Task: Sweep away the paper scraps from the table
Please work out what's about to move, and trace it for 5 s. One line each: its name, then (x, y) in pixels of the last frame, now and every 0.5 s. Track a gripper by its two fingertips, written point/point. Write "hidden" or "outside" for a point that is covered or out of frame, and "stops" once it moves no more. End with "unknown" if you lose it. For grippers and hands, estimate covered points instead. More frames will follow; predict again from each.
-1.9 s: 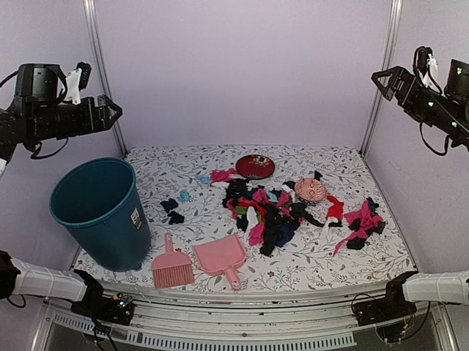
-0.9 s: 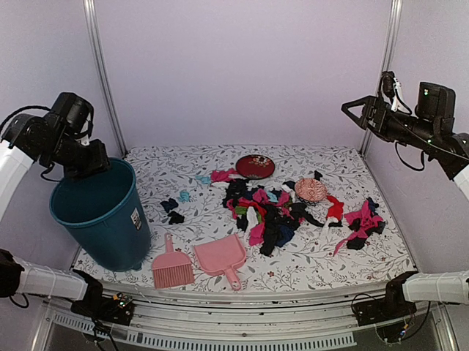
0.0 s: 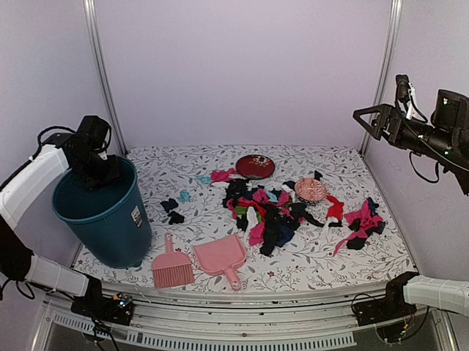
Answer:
teal waste bin: (104, 210) (115, 195) (128, 170) (133, 155) stops
robot's left gripper: (106, 185)/(123, 179) (113, 174)/(129, 168) (119, 149)/(134, 144) (126, 140)/(140, 135) (115, 120)/(128, 113) (162, 149)/(175, 144) (156, 239)/(173, 236) (156, 245)/(170, 242) (166, 245)/(176, 243) (168, 240)/(178, 238) (170, 244)/(179, 243)
robot's right gripper: (354, 114)/(371, 123) (354, 118)/(372, 126) (353, 125)/(372, 132) (351, 134)/(372, 141) (351, 134)/(369, 142) (342, 146)/(359, 151) (333, 160)/(348, 166) (332, 163)/(347, 171) stops

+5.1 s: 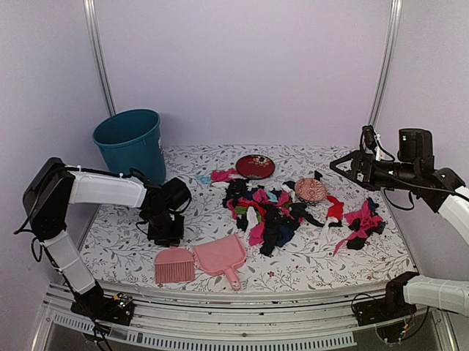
pink hand brush: (174, 262) (171, 264) (194, 256) (232, 247) (249, 249) (251, 249) (248, 249) (248, 248) (249, 246) (253, 239) (272, 225)
robot's left gripper: (168, 245)/(177, 244) (168, 248)/(175, 248) (183, 224)/(189, 226) (247, 222)/(251, 227) (269, 225)/(273, 231) (271, 228)/(275, 235) (269, 226)/(272, 233) (268, 225)/(272, 232) (267, 224)/(271, 230) (265, 221)/(272, 232) (237, 250)/(247, 259)
robot's right gripper: (331, 165)/(345, 174) (331, 165)/(345, 174) (326, 170)/(338, 179) (300, 185)/(309, 195) (283, 213)/(290, 219) (279, 218)/(282, 221) (277, 221)/(281, 223) (275, 219)/(277, 221) (275, 219)/(278, 221) (277, 220)/(278, 221) (297, 206)/(298, 207)

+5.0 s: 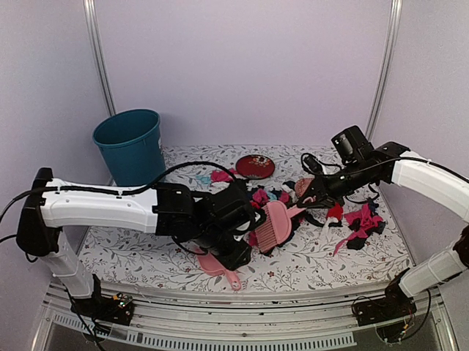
pink hand brush: (275, 223) (294, 213) (296, 212) (292, 208) (291, 208) (291, 208) (292, 206) (292, 206) (294, 208) (313, 204) (365, 189)
pink dustpan: (221, 258) (220, 259) (213, 259) (212, 257) (215, 255) (220, 251) (223, 246) (224, 246) (224, 246) (229, 243) (243, 238)
robot's left gripper: (238, 252)/(249, 261) (249, 275)/(258, 284) (201, 264)/(215, 273) (173, 271)/(194, 283) (195, 272)/(208, 281) (204, 255)/(220, 264) (197, 259)/(214, 269) (200, 264)/(213, 272) (200, 262)/(211, 269) (197, 259)/(205, 264) (213, 255)/(219, 261)
robot's right gripper: (299, 205)/(300, 206) (319, 196)/(321, 196) (319, 200)/(321, 200) (316, 195)/(318, 196) (316, 195)/(317, 195) (317, 195)/(318, 196) (318, 194)/(320, 194) (318, 191)/(319, 192) (320, 196)/(321, 197) (327, 176)/(329, 177) (371, 174)/(374, 174)

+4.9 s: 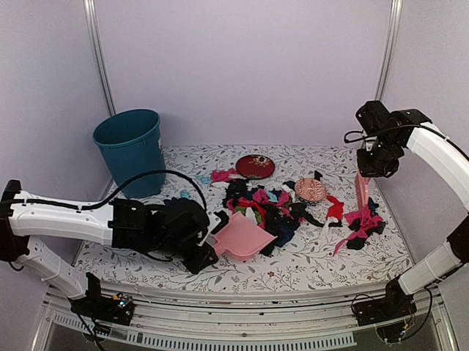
pink hand brush: (362, 189) (386, 195) (361, 207) (325, 218) (327, 182) (326, 150) (325, 160) (339, 187) (352, 199) (359, 196) (338, 217)
pink dustpan: (241, 237) (260, 245) (255, 255) (254, 257) (249, 256) (245, 253) (239, 252) (241, 252) (243, 259) (234, 270) (229, 276)
clump of pink and black scraps: (363, 224) (363, 224) (353, 230) (307, 249) (298, 252) stops
small black scrap: (317, 175) (317, 175) (317, 175) (317, 175) (317, 175) (318, 176) (320, 178) (333, 203) (336, 225) (336, 226) (327, 232)
robot's left gripper: (210, 255)/(216, 260) (226, 257)/(231, 264) (221, 265)/(225, 272) (220, 265)/(225, 272) (215, 267)/(219, 274) (212, 264)/(217, 271) (203, 264)/(208, 271) (205, 263)/(210, 270) (210, 268)/(215, 275) (198, 278)/(203, 285) (191, 284)/(195, 291)
robot's right gripper: (369, 174)/(371, 173) (390, 180)/(392, 179) (365, 194)/(367, 194) (332, 202)/(334, 202) (342, 176)/(344, 176) (338, 135)/(340, 135) (332, 146)/(333, 147) (355, 175)/(357, 177) (373, 173)/(374, 175) (375, 182)/(377, 183) (344, 203)/(346, 203)

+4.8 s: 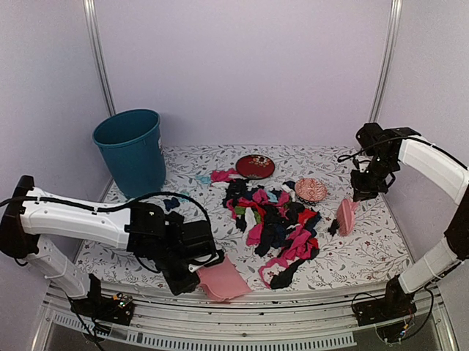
pink hand brush: (347, 215) (319, 222) (302, 226) (290, 220) (281, 215) (274, 206) (279, 183) (292, 179) (296, 189) (297, 198) (299, 205)
pink dustpan: (218, 279) (252, 272) (271, 261) (268, 251) (260, 239) (251, 224) (238, 203) (218, 183) (188, 159) (155, 135) (130, 122)
pile of multicoloured scraps: (265, 214) (264, 214) (262, 212) (259, 211) (256, 211) (254, 211) stops
clump of pink and black scraps: (296, 252) (293, 253) (290, 254) (280, 248) (266, 237) (252, 221) (239, 198) (217, 176) (188, 152) (156, 128) (130, 117)
small black scrap: (333, 227) (314, 242) (302, 245) (301, 230) (300, 225) (299, 225) (299, 225) (299, 225) (299, 225) (299, 225) hidden
robot's left gripper: (187, 283)/(192, 291) (218, 279)/(222, 286) (244, 269)/(248, 275) (246, 262)/(251, 268) (230, 249)/(236, 255) (221, 239)/(228, 245) (209, 218)/(216, 223) (190, 202)/(198, 206) (165, 182)/(173, 184) (139, 157)/(147, 157) (115, 144)/(122, 142)
robot's right gripper: (356, 199)/(358, 199) (322, 210)/(324, 210) (309, 216)/(311, 215) (300, 210)/(302, 210) (294, 193)/(296, 193) (292, 186)/(295, 186) (301, 158)/(303, 159) (319, 157)/(321, 157) (316, 171)/(318, 172) (316, 180)/(318, 180) (318, 186)/(320, 186)

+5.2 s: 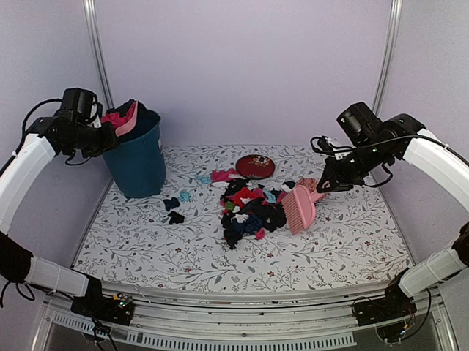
pink hand brush: (300, 208) (302, 212) (303, 215) (301, 209) (296, 193) (291, 192) (287, 205) (267, 221) (259, 230) (253, 214) (246, 216)
pink dustpan: (122, 121) (121, 122) (129, 124) (128, 119) (153, 134) (197, 212) (207, 273) (226, 263) (240, 251) (233, 250) (230, 247)
pile of multicoloured scraps: (252, 211) (252, 211) (252, 211) (251, 214) (251, 214) (251, 214) (251, 214) (247, 215) (245, 219) (245, 221) (243, 223)
clump of pink and black scraps: (119, 117) (118, 119) (121, 129) hidden hidden hidden hidden hidden hidden hidden hidden
robot's left gripper: (111, 145)/(118, 142) (115, 145)/(119, 140) (128, 143)/(130, 136) (127, 141)/(127, 133) (151, 139)/(154, 132) (175, 238)/(181, 236) (179, 286)/(186, 291) (205, 270)/(212, 275) (215, 263)/(222, 268) (197, 271)/(204, 275) (196, 267)/(204, 271)
robot's right gripper: (319, 190)/(321, 190) (322, 197)/(324, 197) (323, 199)/(325, 199) (320, 194)/(322, 195) (312, 175)/(314, 175) (304, 172)/(306, 171) (295, 187)/(297, 186) (272, 208)/(273, 207) (269, 209)/(271, 209) (259, 184)/(261, 183) (251, 203)/(253, 202)

